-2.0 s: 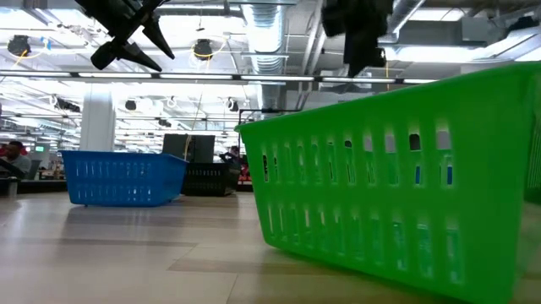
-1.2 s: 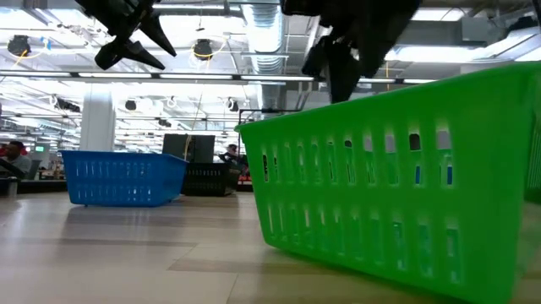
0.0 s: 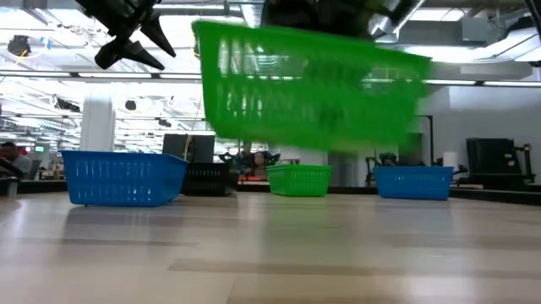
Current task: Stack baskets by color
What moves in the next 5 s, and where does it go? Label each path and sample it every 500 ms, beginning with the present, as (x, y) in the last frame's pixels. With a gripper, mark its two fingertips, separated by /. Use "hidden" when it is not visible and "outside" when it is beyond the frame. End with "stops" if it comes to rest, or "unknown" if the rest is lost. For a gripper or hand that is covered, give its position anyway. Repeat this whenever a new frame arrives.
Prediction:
green plastic basket: (310, 87) (290, 83) (295, 109) (299, 135) (299, 144) (298, 148) (297, 149) (298, 151) (299, 153) (294, 153) (293, 153)
robot's right gripper: (330, 130)/(330, 130) (310, 97)/(311, 97) (310, 144)/(310, 144) (321, 147)/(321, 147) (320, 153)/(321, 153) (319, 153)/(319, 153) (317, 153)/(318, 153) (319, 154)/(321, 154) (319, 154)/(322, 154) (313, 152)/(318, 153) (313, 152)/(315, 153)

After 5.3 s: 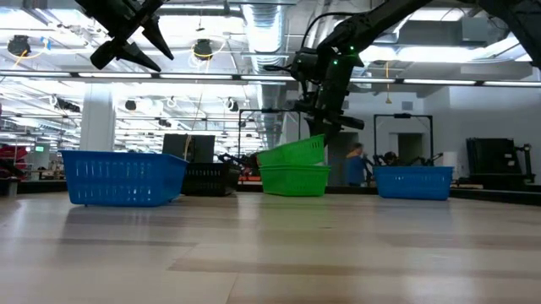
green plastic basket: (292, 154) (293, 169) (293, 177) stops
blue plastic basket: (123, 178) (123, 178) (123, 178) (123, 178) (123, 178) (184, 180) (192, 180) (192, 180) (192, 180) (213, 170) (289, 114)
robot's left gripper: (161, 70)/(172, 60) (161, 70)/(172, 60) (161, 70)/(172, 60) (124, 89)/(135, 78) (81, 130)/(93, 126) (150, 164)/(163, 154) (262, 128)/(270, 107) (185, 87)/(190, 78) (152, 67)/(166, 47) (140, 63)/(155, 44) (140, 65)/(155, 48)
robot's right gripper: (311, 152)/(317, 153) (303, 149)/(316, 153) (306, 149)/(320, 154) (326, 149)/(337, 154) (334, 145)/(343, 148) (353, 102)/(361, 107) (343, 84)/(355, 90) (309, 89)/(326, 97) (253, 146)/(279, 156) (241, 188)/(264, 197) (290, 111)/(291, 111)

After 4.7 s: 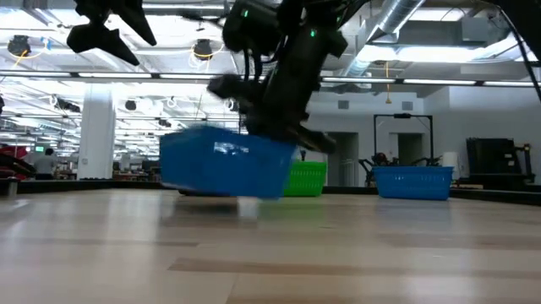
blue plastic basket: (227, 163) (330, 82) (375, 109) (409, 132) (399, 139) (390, 145) (383, 153) (388, 166) (392, 178) (391, 178) (382, 178)
blue plastic basket: (413, 182) (413, 182) (413, 182) (411, 182) (403, 182) (396, 182) (390, 182) (391, 182) (392, 182) (391, 182) (382, 182)
robot's right gripper: (254, 178)/(256, 179) (336, 93)/(336, 93) (399, 111)/(399, 111) (418, 135)/(418, 135) (416, 153)/(416, 153) (396, 154)/(397, 155) (394, 154)/(395, 155) (399, 164)/(402, 165) (383, 140)/(392, 143) (425, 152)/(433, 153) (394, 162)/(403, 163)

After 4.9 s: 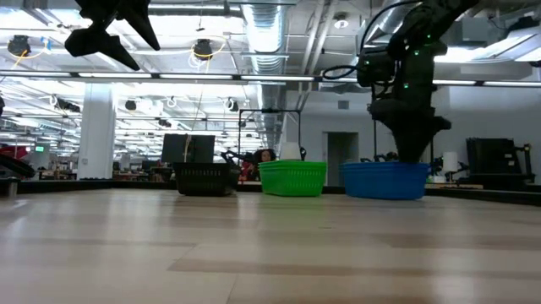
blue plastic basket: (385, 178) (370, 178) stops
blue plastic basket: (385, 182) (370, 182) stops
black plastic basket: hidden hidden hidden hidden hidden hidden (140, 181) (140, 181) (140, 181) (191, 182) (284, 184)
robot's left gripper: (139, 69)/(157, 51) (131, 65)/(146, 42) (19, 88)/outside outside outside (80, 196)/(92, 190) (227, 160)/(242, 141) (208, 91)/(216, 64) (77, 144)/(80, 140) (130, 198)/(141, 191) (280, 176)/(293, 156)
robot's right gripper: (404, 162)/(414, 163) (381, 151)/(390, 155) (375, 137)/(384, 142) (381, 138)/(390, 143) (384, 138)/(393, 143) (384, 138)/(392, 143) (378, 136)/(387, 142) (334, 109)/(342, 119) (328, 123)/(337, 134) (329, 123)/(339, 133) (344, 130)/(354, 140)

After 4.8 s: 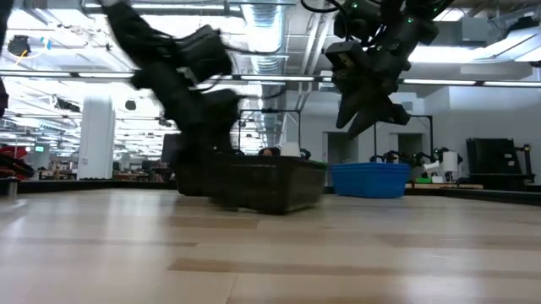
black plastic basket: (266, 183) (310, 184) (336, 185) stops
robot's left gripper: (225, 190)/(240, 177) (275, 161)/(284, 146) (205, 111)/(206, 99) (153, 98)/(146, 92) (147, 82)/(142, 75) (168, 100)/(147, 89) (159, 49)/(151, 34) outside (90, 12)/outside (83, 34)/(93, 13) (83, 35)/(93, 14)
robot's right gripper: (338, 126)/(348, 137) (347, 128)/(350, 137) (307, 113)/(305, 124) (301, 139)/(292, 148) (275, 107)/(272, 117) (269, 84)/(266, 93) (295, 95)/(293, 104) (306, 104)/(296, 115) (302, 111)/(293, 120) (317, 139)/(305, 146) (328, 164)/(315, 168)

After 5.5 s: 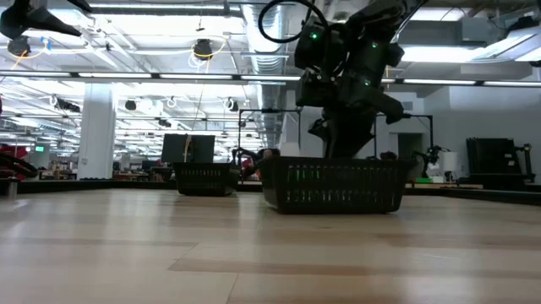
black plastic basket: (334, 185) (290, 144) (231, 97) (210, 124) (216, 141) (212, 138) (211, 140) (207, 141) (203, 147) (208, 152) (211, 155)
robot's right gripper: (330, 176)/(326, 176) (282, 127)/(282, 128) (250, 98)/(251, 98) (238, 135)/(238, 135) (240, 140)/(240, 140) (241, 141)/(241, 141) (240, 138)/(241, 139) (234, 138)/(235, 139) (229, 141)/(230, 142) (235, 148)/(237, 150) (234, 146)/(240, 153)

